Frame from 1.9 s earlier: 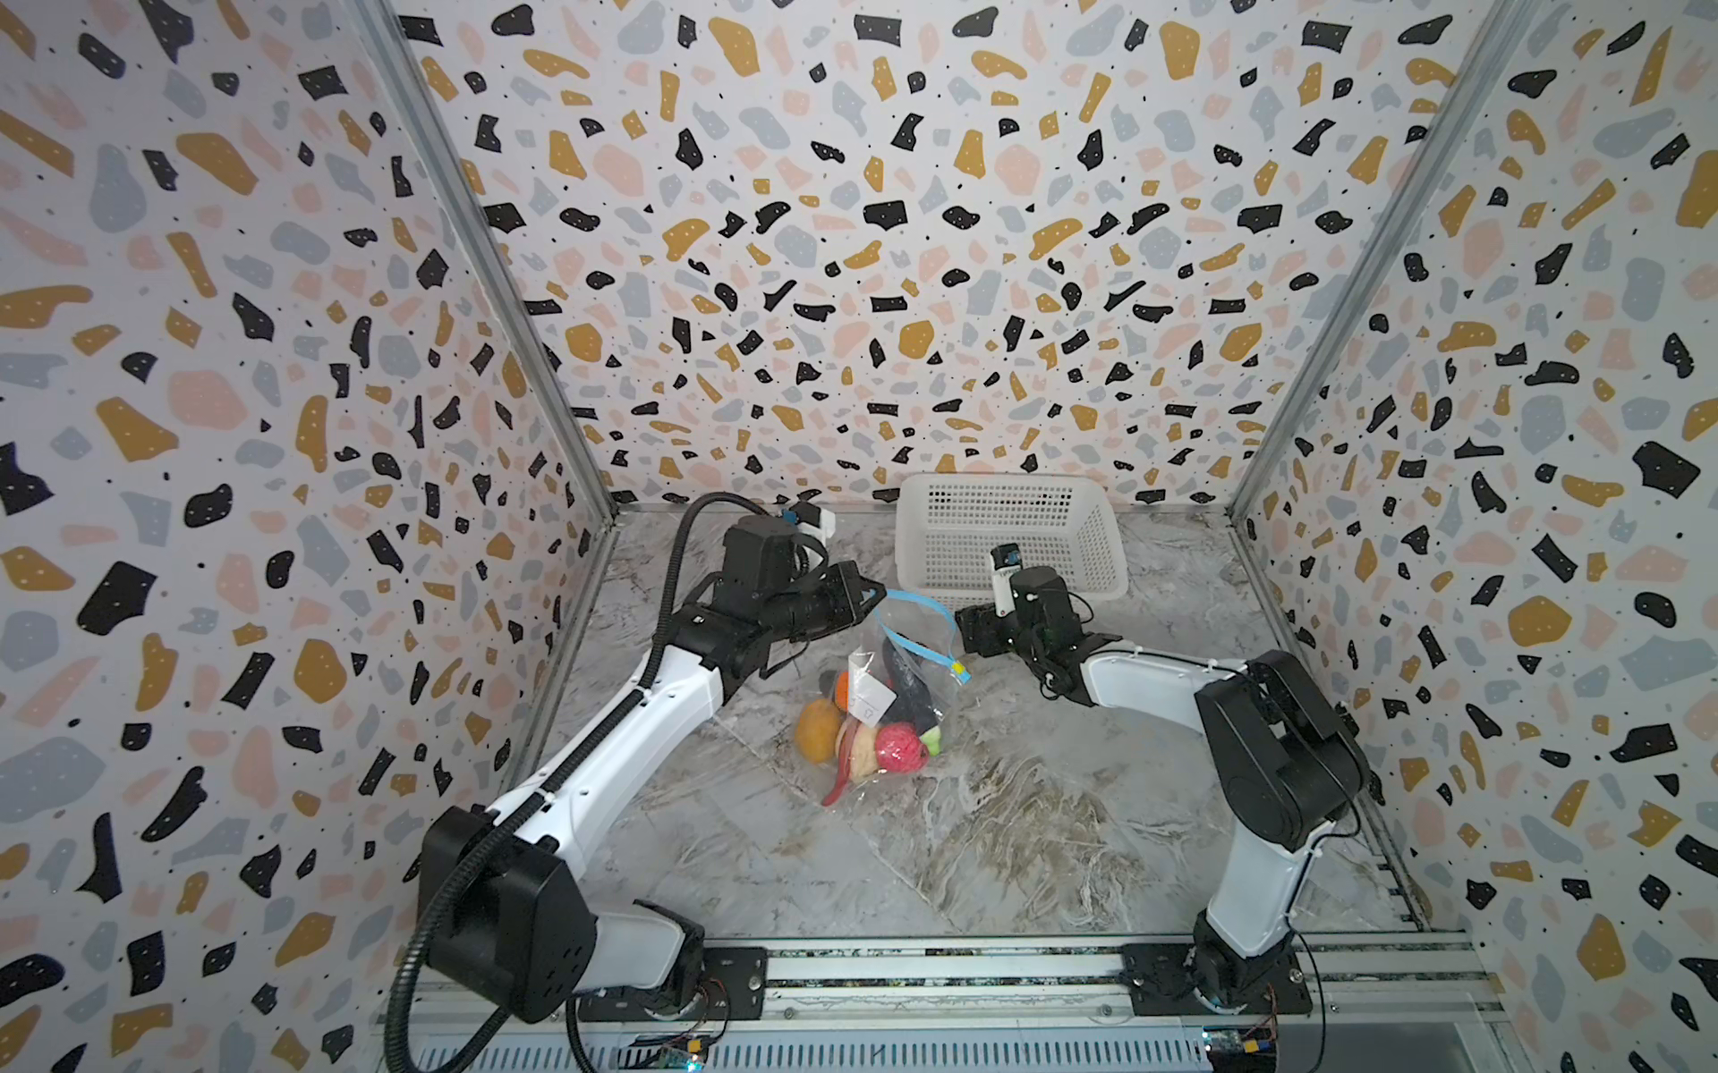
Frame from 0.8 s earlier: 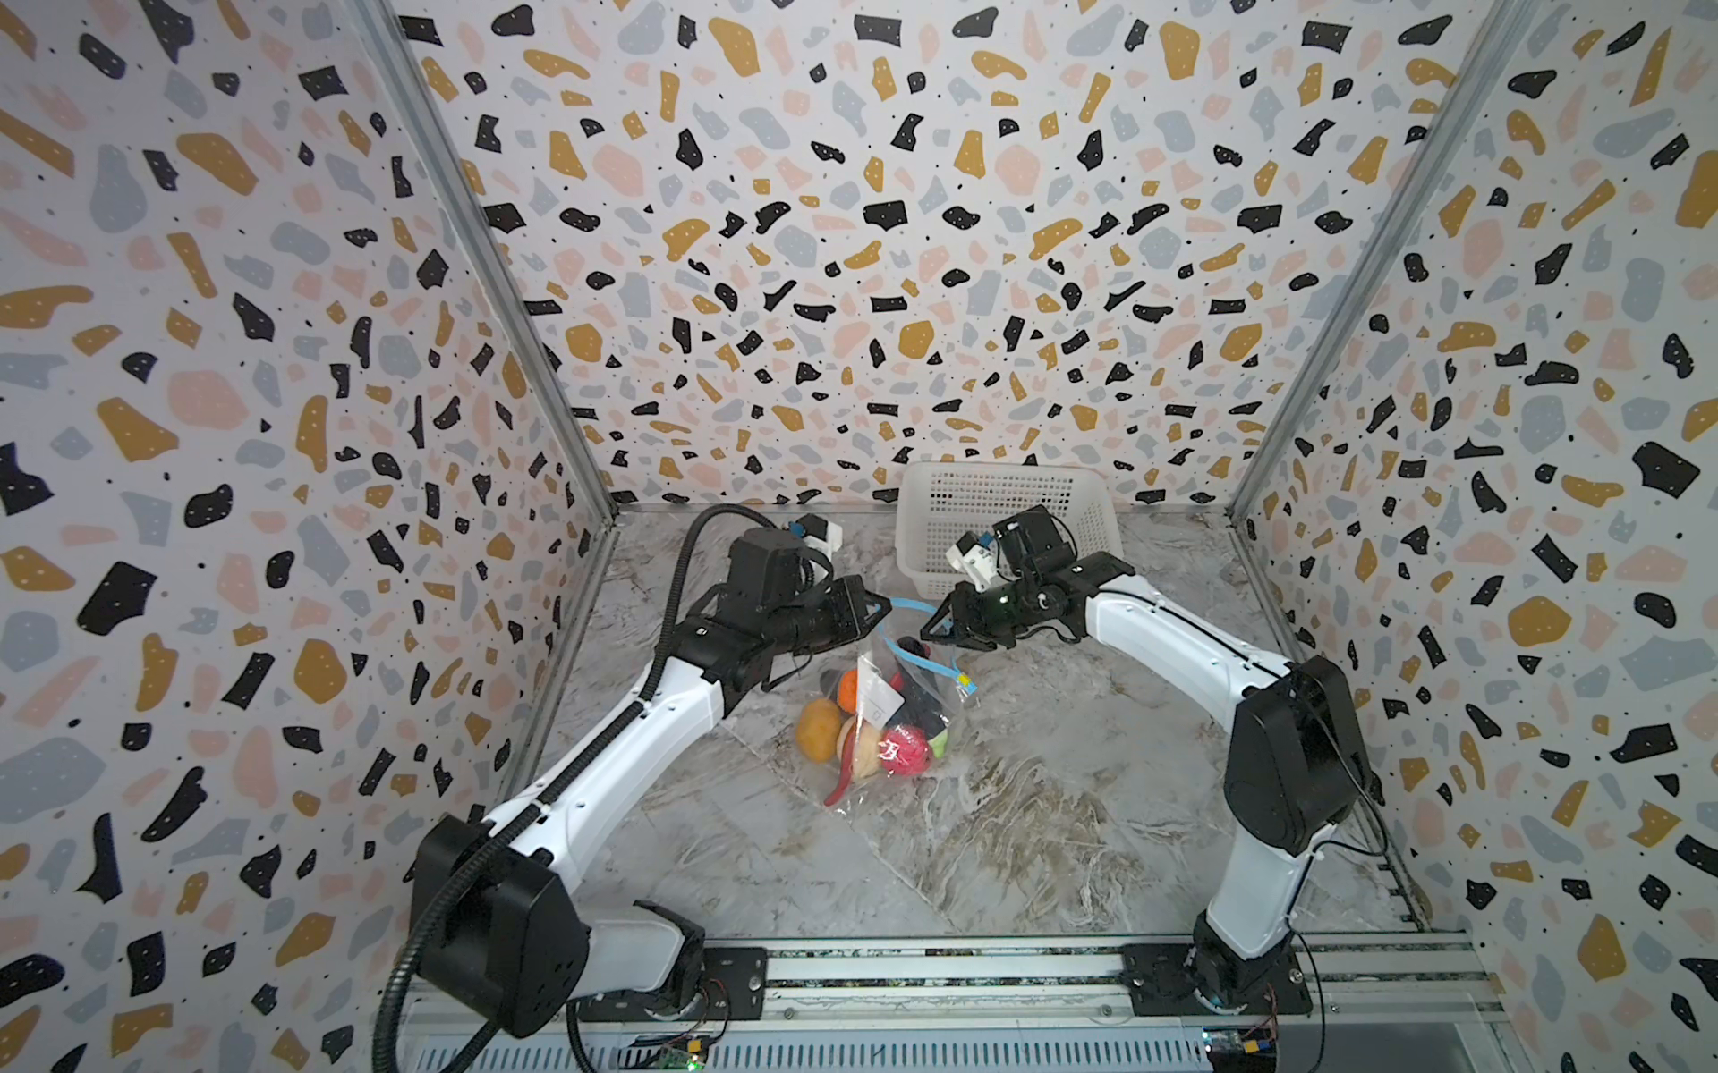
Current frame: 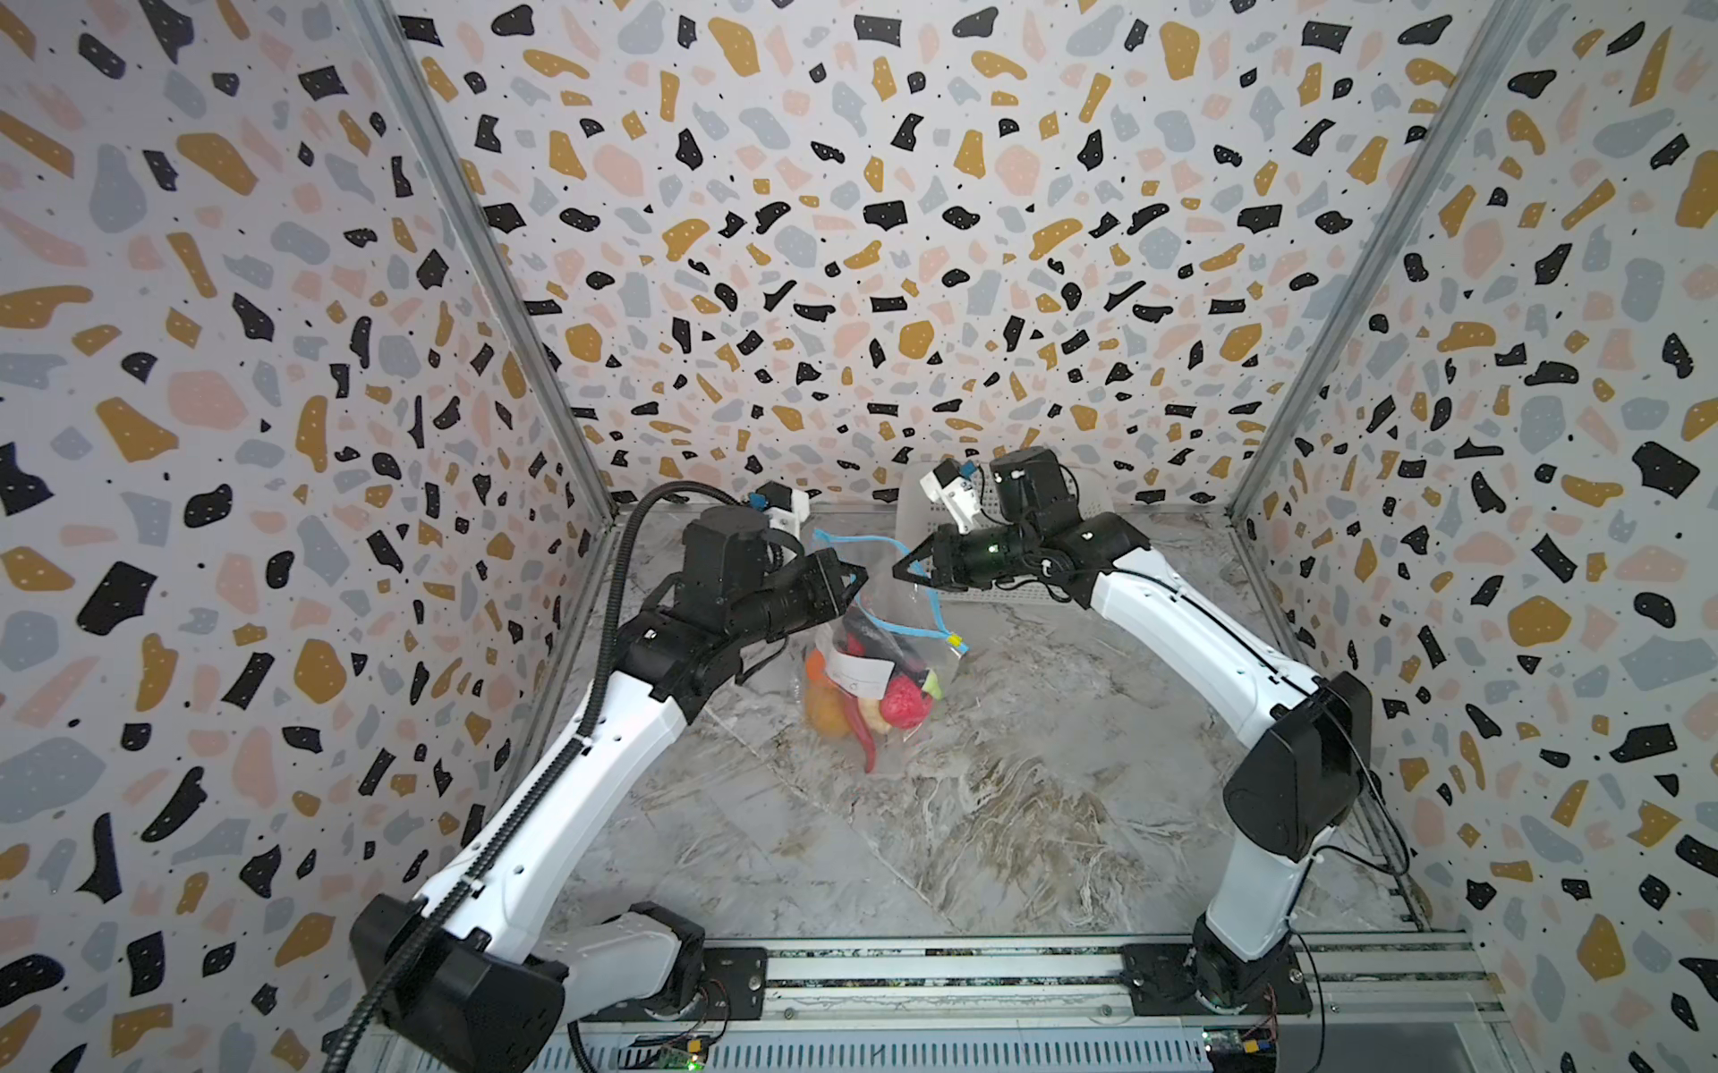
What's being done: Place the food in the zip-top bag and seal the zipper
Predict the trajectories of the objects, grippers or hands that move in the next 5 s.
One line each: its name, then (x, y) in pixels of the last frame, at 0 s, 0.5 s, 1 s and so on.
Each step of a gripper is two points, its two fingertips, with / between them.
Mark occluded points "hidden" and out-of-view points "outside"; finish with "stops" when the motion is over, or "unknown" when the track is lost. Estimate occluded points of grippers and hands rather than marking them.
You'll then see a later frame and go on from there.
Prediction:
clear zip-top bag with blue zipper: (878, 652) (873, 631) (857, 654) (854, 660) (854, 660) (856, 661) (859, 662) (861, 662) (872, 664) (896, 670) (914, 673)
yellow-orange toy fruit: (827, 711) (848, 704) (823, 727) (816, 732) (816, 732) (820, 734) (824, 736) (829, 737) (854, 731) (882, 737) (903, 738)
pink-red toy fruit: (902, 703) (914, 684) (880, 716) (872, 724) (872, 724) (873, 729) (874, 736) (875, 742) (895, 720) (925, 724) (946, 718)
red toy chili pepper: (856, 727) (849, 699) (853, 727) (856, 735) (856, 735) (857, 715) (858, 690) (859, 665) (852, 645) (870, 653) (875, 658)
robot's left gripper: (863, 575)/(865, 574) (848, 574)/(849, 573) (853, 592)/(854, 591) (851, 587)/(852, 587) (852, 587)/(853, 586) (853, 587)/(855, 586) (854, 587)/(855, 587) (841, 587)/(853, 581) (796, 540)/(830, 531) (861, 504)/(893, 517) (983, 549)/(1002, 573)
robot's right gripper: (892, 572)/(893, 572) (858, 548)/(859, 548) (857, 556)/(865, 553) (934, 642)/(959, 591) (948, 681)/(972, 650) (925, 650)/(940, 631) (924, 650)/(928, 646) (918, 635)/(919, 634) (899, 595)/(899, 594) (925, 602)/(924, 601) (957, 594)/(957, 593)

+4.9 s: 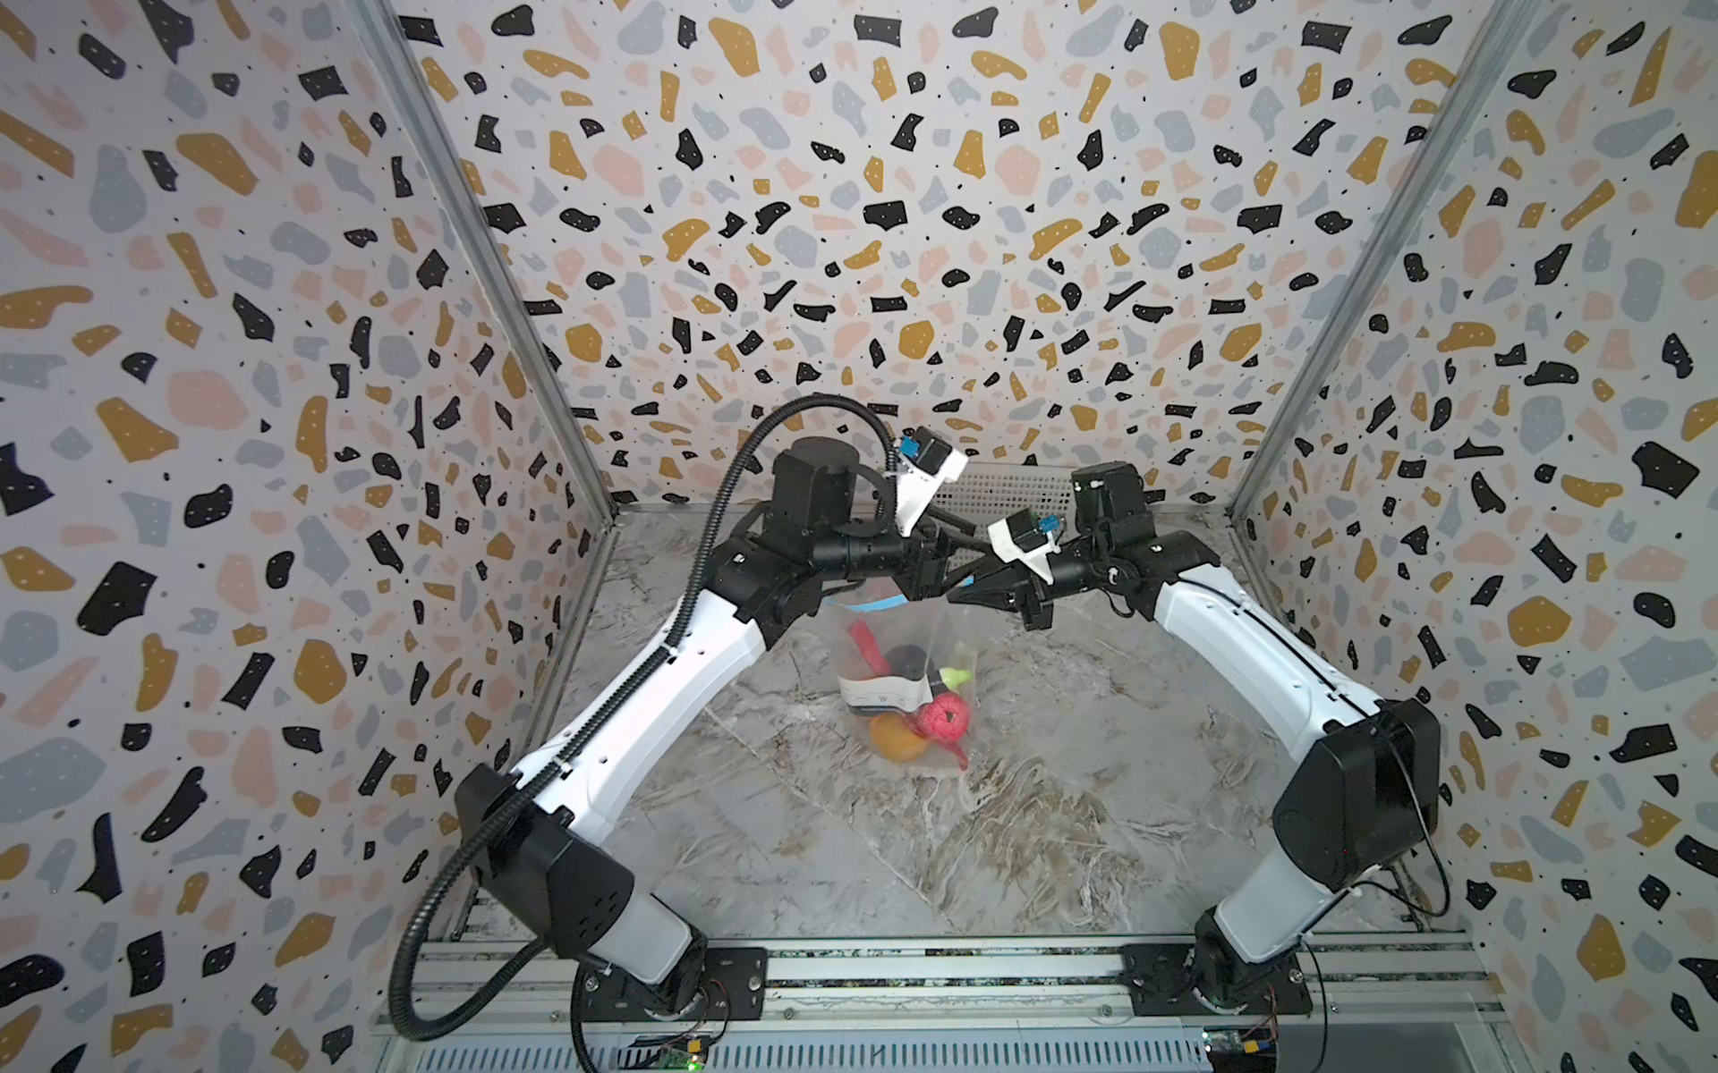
clear zip-top bag with blue zipper: (913, 673) (921, 673) (913, 671) (916, 670) (918, 668) (937, 668) (953, 663) (961, 656) (967, 650) stops
yellow-orange toy fruit: (899, 738) (918, 738) (926, 735) (930, 735) (940, 735) (950, 743) (969, 732) (978, 723) (986, 715) stops
pink-red toy fruit: (942, 719) (964, 714) (972, 708) (975, 707) (983, 697) (991, 695) (1004, 681) (1012, 671) (1017, 661) stops
small toy orange: hidden hidden hidden hidden (891, 714) (899, 732) (918, 727) (929, 721) (938, 715) stops
red toy chili pepper: (872, 657) (886, 663) (883, 663) (886, 664) (891, 676) (897, 689) (918, 681) (924, 677) stops
dark toy eggplant: (918, 671) (929, 671) (926, 665) (928, 666) (926, 668) (929, 676) (945, 668) (950, 663) stops
robot's left gripper: (974, 530)/(995, 553) (975, 561)/(990, 579) (977, 568)/(981, 572) (973, 572)/(977, 576) (951, 572)/(955, 576) (918, 588)/(922, 592) (902, 609)/(907, 613) (897, 623)/(901, 627) (892, 631)/(897, 635) (880, 644)/(885, 648) (867, 651)/(872, 654)
robot's right gripper: (949, 597)/(948, 596) (962, 592)/(962, 591) (963, 587)/(963, 586) (969, 589)/(968, 589) (974, 583)/(974, 583) (990, 575)/(990, 574) (1002, 565)/(1002, 564) (1010, 550)/(1010, 550) (1015, 541)/(1015, 541) stops

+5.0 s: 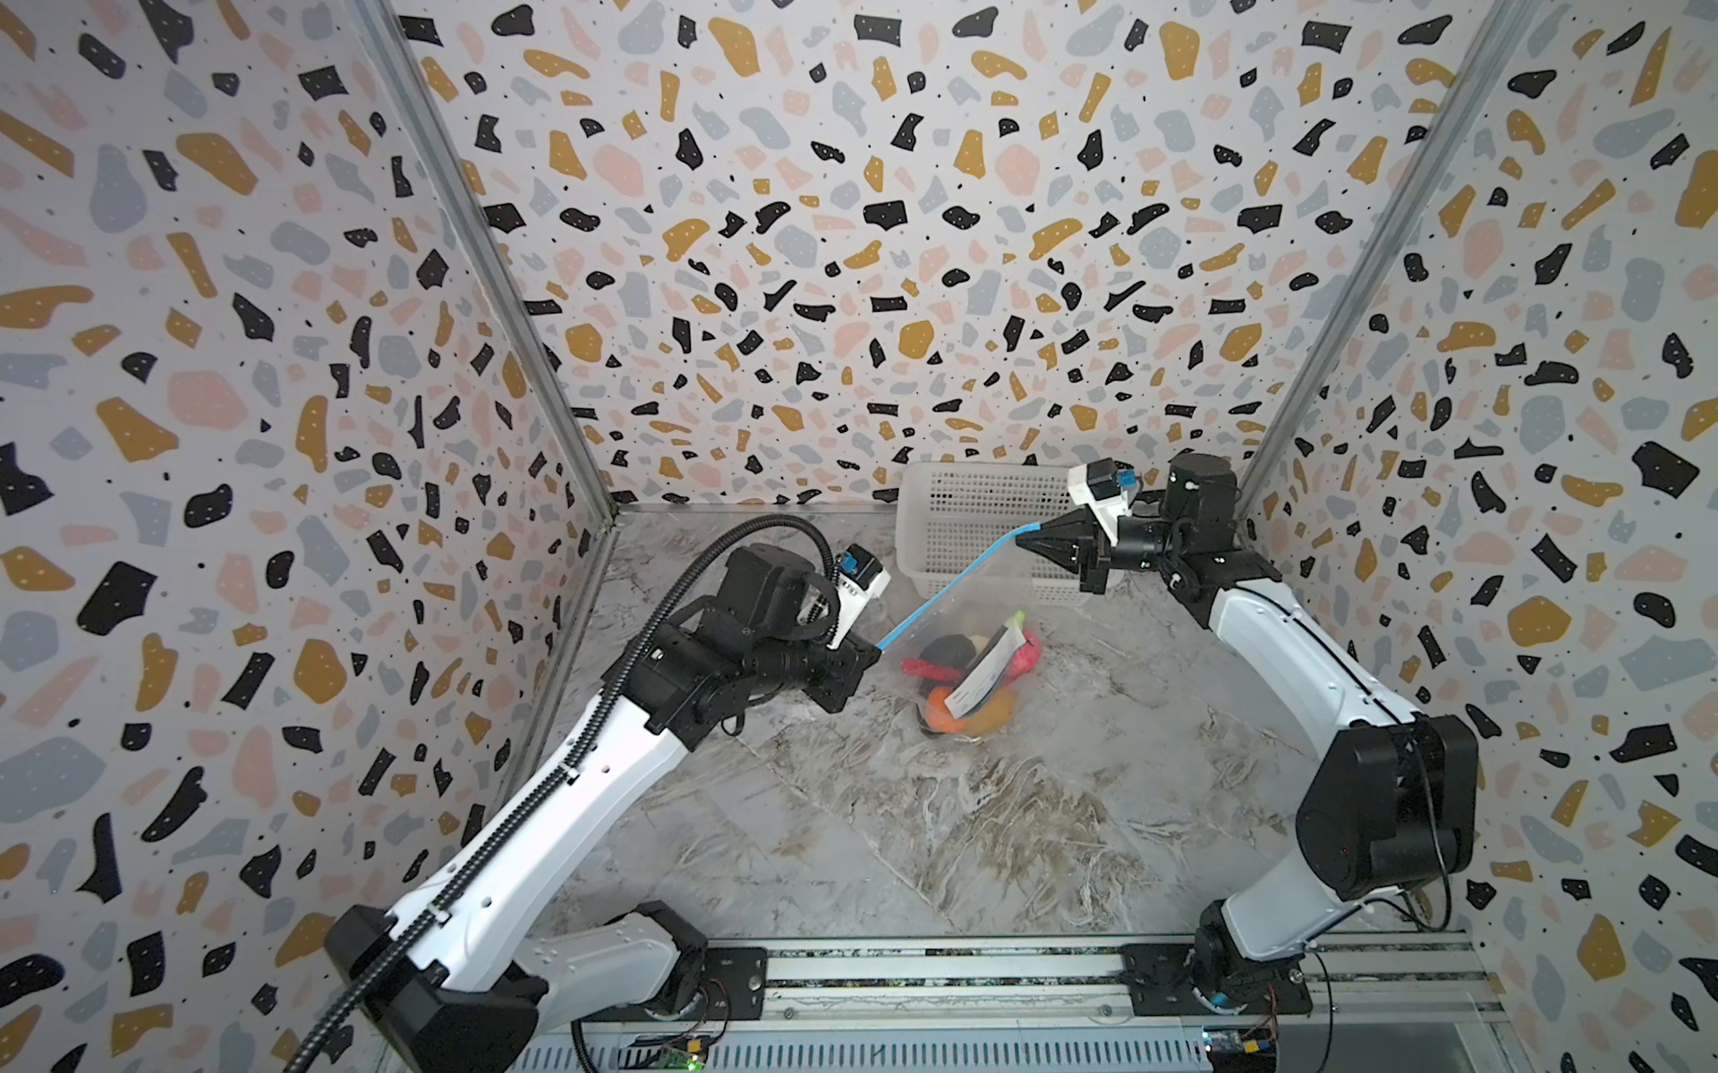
clear zip-top bag with blue zipper: (966, 641) (956, 649) (949, 645) (942, 641) (942, 652) (958, 655) (978, 658) (999, 663) (1002, 689) (1004, 714) (944, 734)
yellow-orange toy fruit: (985, 711) (977, 722) (977, 718) (977, 714) (977, 714) (965, 732) (981, 727) (1015, 715) (1054, 722) (1090, 730) (1040, 720)
pink-red toy fruit: (1015, 655) (1007, 663) (1005, 660) (1004, 657) (1001, 660) hidden hidden hidden hidden (1050, 687) (967, 679)
small toy orange: (942, 708) (931, 719) (933, 714) (934, 708) (934, 708) (950, 733) (969, 733) (1007, 722) (1028, 745) (1047, 767) (998, 773)
red toy chili pepper: (931, 671) (926, 679) (923, 677) (921, 676) (921, 676) hidden hidden hidden hidden (1007, 756) (940, 764)
dark toy eggplant: (953, 655) (945, 663) (942, 660) (940, 657) (940, 660) (951, 684) (977, 683) (999, 679) (1025, 723) (1050, 765) (1016, 755)
cream round toy food: hidden hidden hidden hidden hidden hidden hidden hidden hidden (1063, 714) (1001, 703)
dark oblong toy vegetable: (931, 705) (923, 711) (923, 711) (923, 711) (923, 714) (937, 735) (957, 736) (986, 728) (995, 736) (1004, 743) (914, 747)
robot's left gripper: (867, 651)/(872, 654) (858, 655)/(863, 658) (895, 586)/(926, 598) (945, 567)/(950, 569) (940, 575)/(942, 575) (965, 583)/(967, 583) (987, 577)/(989, 577) (1050, 541)/(1052, 540) (1123, 564)/(1125, 563) (914, 647)/(915, 646) (832, 734)/(833, 733)
robot's right gripper: (1020, 536)/(1020, 536) (1009, 541)/(1009, 540) (996, 543)/(996, 543) (990, 539)/(990, 538) (976, 604)/(989, 576) (1012, 621)/(1043, 613) (1074, 574)/(1110, 574) (1085, 559)/(1122, 564) (1116, 544)/(1157, 555) (1049, 579)/(1091, 582) (976, 686)/(1015, 675)

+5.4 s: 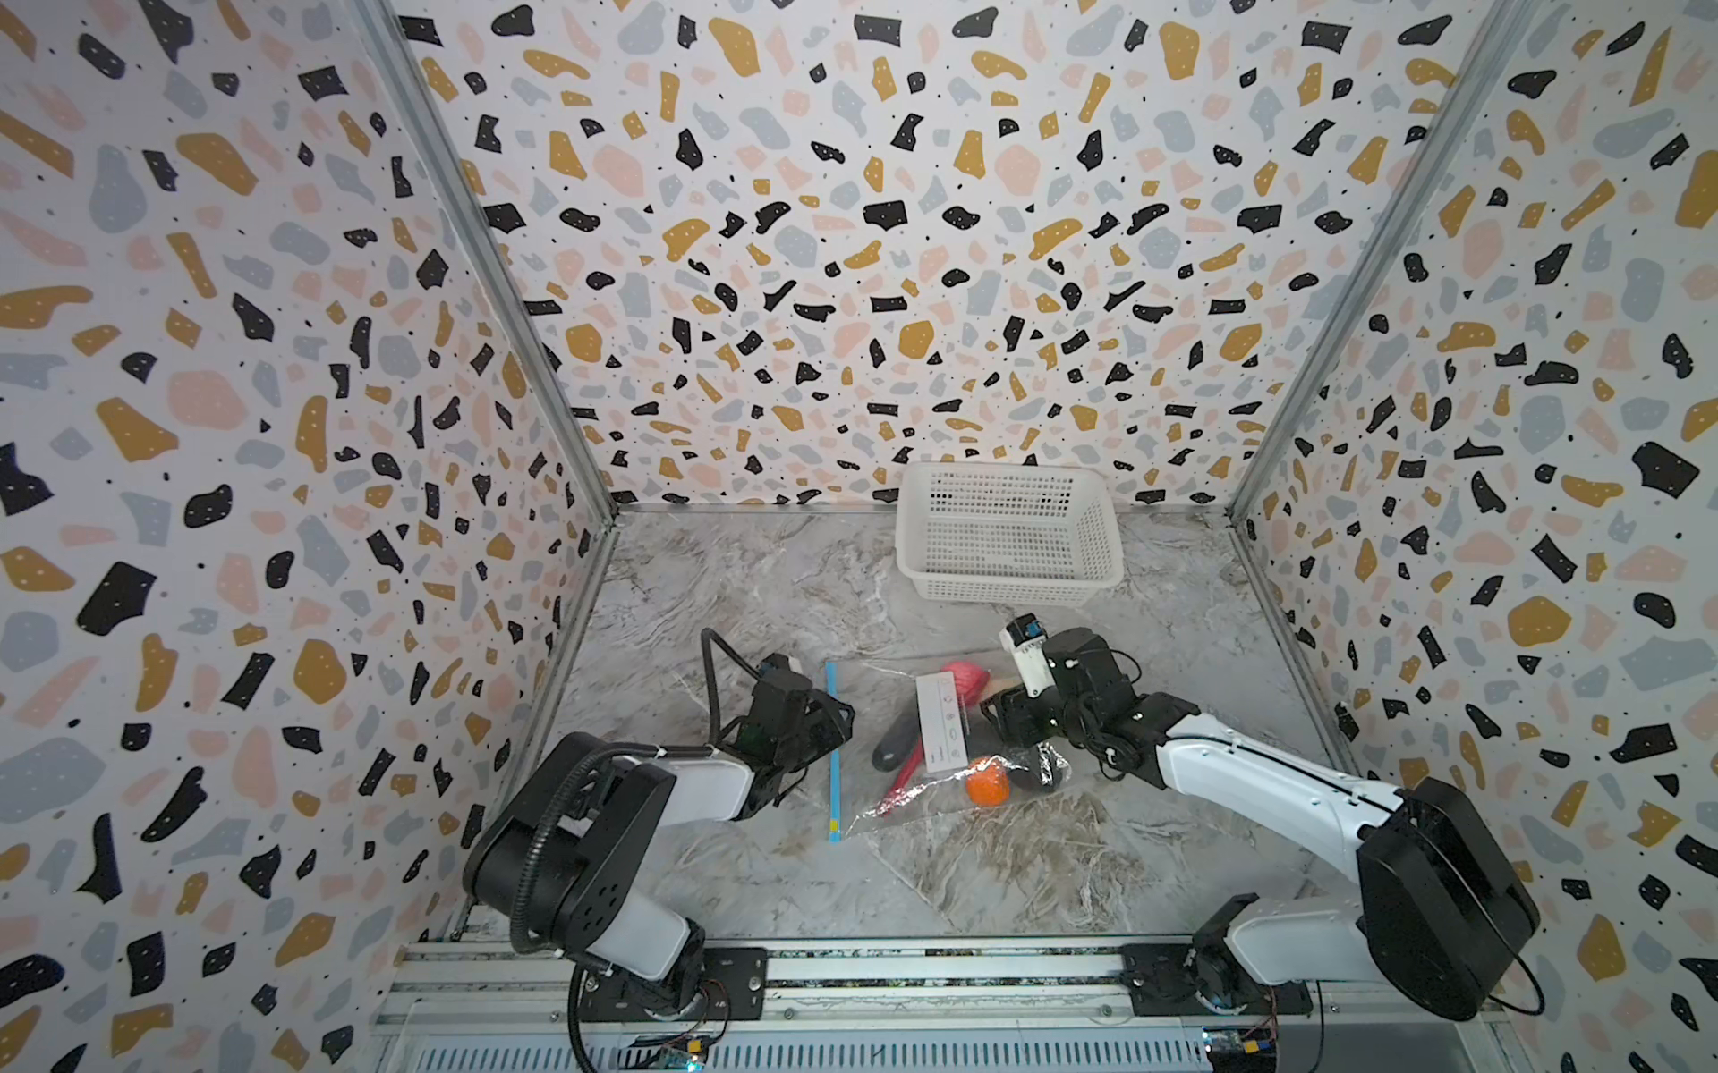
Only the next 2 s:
robot's left gripper: (830, 723)/(850, 711) (800, 705)/(856, 688) (676, 669)/(749, 656) (655, 677)/(726, 666) (656, 672)/(727, 661)
robot's right gripper: (984, 708)/(1020, 693) (1003, 711)/(1047, 697) (1114, 677)/(1182, 672) (1120, 668)/(1188, 665) (1118, 655)/(1183, 650)

